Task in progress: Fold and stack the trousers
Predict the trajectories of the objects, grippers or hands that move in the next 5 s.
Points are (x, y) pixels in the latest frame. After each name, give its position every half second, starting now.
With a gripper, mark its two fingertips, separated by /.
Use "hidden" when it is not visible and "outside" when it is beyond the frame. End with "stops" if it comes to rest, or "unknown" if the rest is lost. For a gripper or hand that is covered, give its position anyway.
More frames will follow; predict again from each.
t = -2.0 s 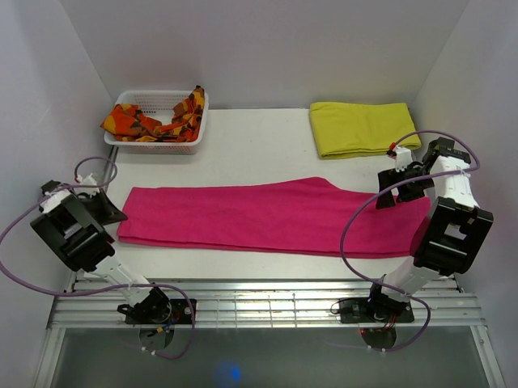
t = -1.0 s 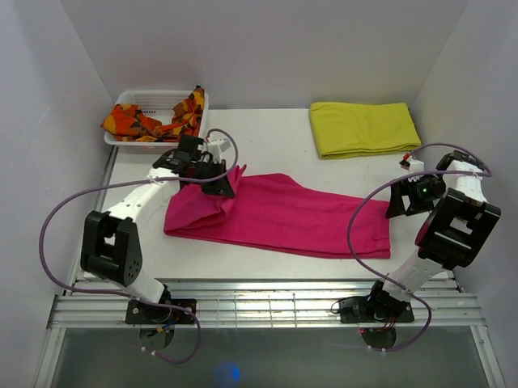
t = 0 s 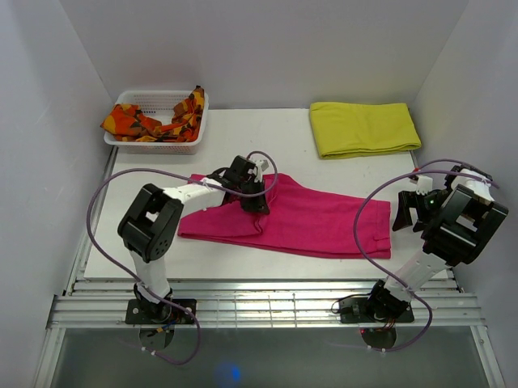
pink trousers: (280, 216) (279, 216) (279, 216) (279, 216) (279, 216) (279, 216) (282, 219) (283, 220) (252, 209) (245, 204) (260, 206)
robot's left gripper: (269, 213)/(269, 213) (248, 185)/(266, 186) (172, 198)/(183, 193) (181, 212)/(190, 205) (182, 211)/(191, 204) (183, 212)/(189, 207) (185, 211)/(192, 204) (192, 217)/(193, 215) (163, 190)/(163, 190) (185, 175)/(185, 175) (239, 181)/(239, 181)
robot's right gripper: (394, 230)/(413, 231) (394, 220)/(412, 221) (339, 192)/(349, 187) (282, 207)/(292, 202) (268, 221)/(277, 220) (272, 228)/(272, 228) (273, 238)/(277, 238) (293, 220)/(307, 211) (384, 211)/(404, 212) (346, 220)/(357, 226) (329, 228)/(332, 230)

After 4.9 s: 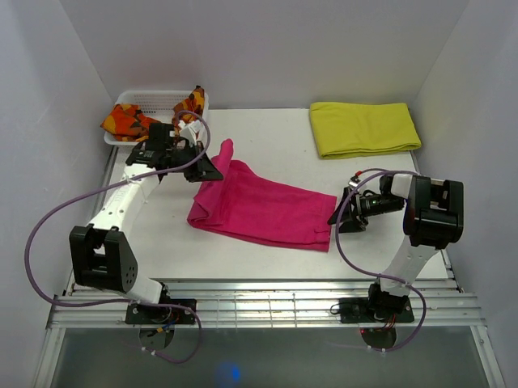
pink trousers: (257, 205) (269, 210) (277, 210) (281, 210) (283, 210) (284, 210) (284, 210) (285, 206) stops
robot's left gripper: (223, 177)/(223, 177) (276, 198)/(276, 198) (313, 207)/(313, 207) (325, 213)/(325, 213) (329, 210)/(330, 210) (311, 199)/(325, 195) (252, 183)/(263, 181) (244, 210)/(253, 204) (270, 183)/(280, 206) (306, 224)/(307, 246) (320, 225)/(320, 245)
robot's right gripper: (328, 224)/(337, 231) (326, 230)/(326, 230) (324, 230)/(324, 230) (324, 230)/(324, 230) (323, 229)/(324, 230) (348, 222)/(355, 224) (320, 220)/(324, 218) (318, 239)/(323, 239) (339, 182)/(359, 172) (349, 203)/(366, 209) (342, 216)/(357, 225)

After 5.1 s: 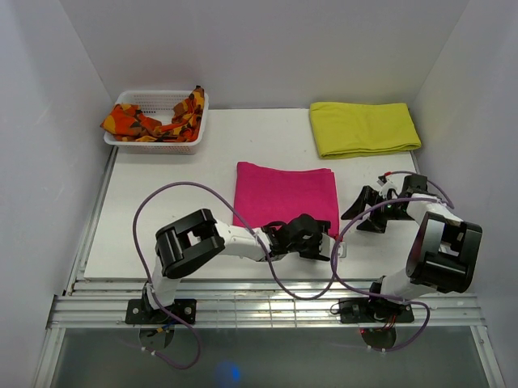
pink trousers: (286, 205) (285, 203) (285, 203) (285, 203) (285, 204) (291, 199) (291, 196) (293, 191) (311, 153) (335, 128) (342, 129)
robot's left gripper: (321, 226)/(320, 245) (321, 229)/(321, 229) (320, 230)/(320, 230) (322, 227)/(322, 227) (308, 215)/(312, 223) (227, 209)/(239, 211) (242, 213)/(250, 210) (256, 215)/(256, 215) (283, 163)/(283, 163) (309, 148)/(309, 148) (308, 168)/(308, 168)
robot's right gripper: (342, 217)/(357, 227) (337, 219)/(350, 230) (327, 216)/(337, 227) (318, 211)/(325, 225) (320, 218)/(321, 220) (328, 208)/(331, 209) (329, 202)/(332, 202) (331, 194)/(334, 194) (348, 155)/(352, 155) (381, 127)/(385, 126) (375, 135)/(379, 137)

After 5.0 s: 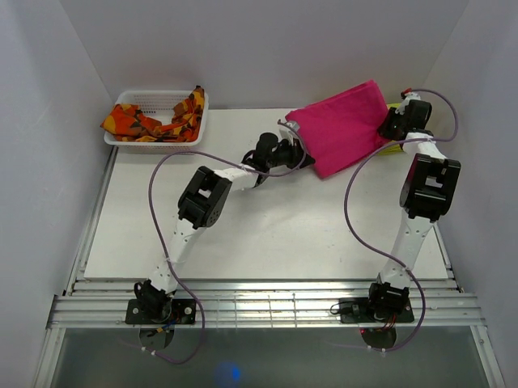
pink trousers: (342, 129) (361, 129) (359, 129) (350, 131) (342, 130) (340, 119) (355, 112) (358, 123) (356, 127) (356, 130) (357, 131)
folded yellow trousers: (365, 129) (371, 128) (370, 128) (365, 128) (360, 129) (360, 129) (360, 130) (358, 131) (355, 132) stops
robot's left gripper: (313, 161)/(313, 161) (283, 171)/(289, 171) (310, 159)/(319, 158) (320, 159)/(328, 157) (311, 157)/(311, 157) (311, 149)/(311, 149) (323, 125)/(323, 125) (301, 147)/(317, 156) (275, 122)/(292, 129) (239, 143)/(257, 145) (221, 144)/(239, 143)
robot's right gripper: (382, 130)/(385, 131) (401, 135)/(405, 136) (396, 133)/(399, 135) (382, 137)/(385, 139) (374, 134)/(377, 136) (374, 114)/(377, 116) (393, 117)/(396, 119) (386, 136)/(390, 138) (384, 126)/(394, 135) (399, 139)/(400, 140) (412, 127)/(433, 135)

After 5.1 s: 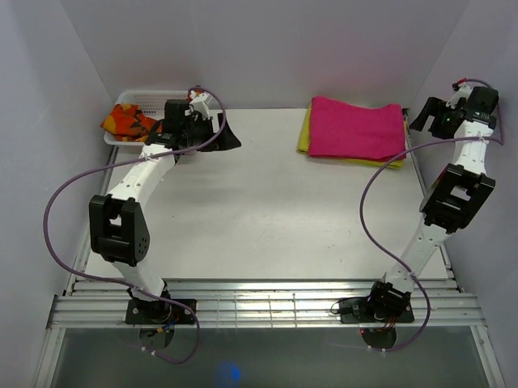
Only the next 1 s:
robot's left gripper: (221, 144)/(239, 143) (185, 171)/(203, 167) (178, 195)/(198, 195)
robot's right gripper: (412, 127)/(433, 135) (395, 158)/(418, 160) (377, 199)/(398, 197)

